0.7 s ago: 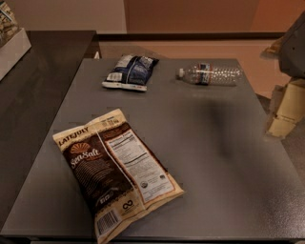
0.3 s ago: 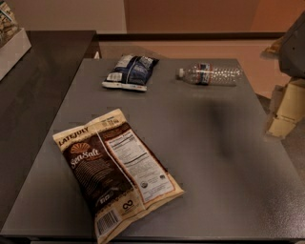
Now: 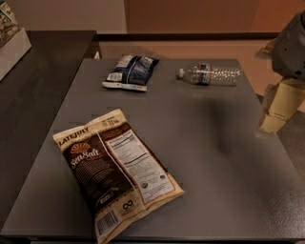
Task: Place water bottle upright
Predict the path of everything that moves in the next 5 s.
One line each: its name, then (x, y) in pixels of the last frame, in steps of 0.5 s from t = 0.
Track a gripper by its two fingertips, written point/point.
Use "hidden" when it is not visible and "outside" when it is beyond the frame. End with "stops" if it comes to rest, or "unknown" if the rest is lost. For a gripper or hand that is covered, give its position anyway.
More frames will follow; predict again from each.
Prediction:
clear plastic water bottle: (211, 75) (211, 75) (211, 75) (211, 75) (211, 75) (211, 75) (211, 75) (211, 75) (213, 74) (213, 70) (214, 65)
robot gripper with beige fingers: (263, 135)/(256, 55) (244, 122)/(239, 53) (232, 109)/(226, 50) (224, 100)/(215, 47) (217, 97)/(206, 50) (213, 96)/(199, 53) (211, 96)/(198, 58) (208, 93)/(198, 63) (205, 86)/(201, 68) (204, 82)/(201, 64) (203, 75)/(201, 57)

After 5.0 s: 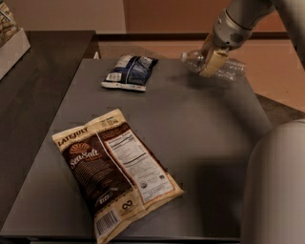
clear plastic water bottle: (214, 65) (214, 63) (212, 62) (209, 63) (205, 63) (204, 66) (203, 68) (202, 70) (201, 72) (201, 74) (201, 75)
robot gripper with beige fingers: (203, 75)/(201, 57) (200, 69)/(199, 50) (197, 66)/(199, 48) (195, 66)/(199, 48) (193, 65)/(199, 48) (193, 66)/(200, 51) (193, 68)/(200, 54) (192, 70)/(200, 56) (191, 72)/(199, 57) (191, 74)/(199, 59) (191, 76)/(199, 60)

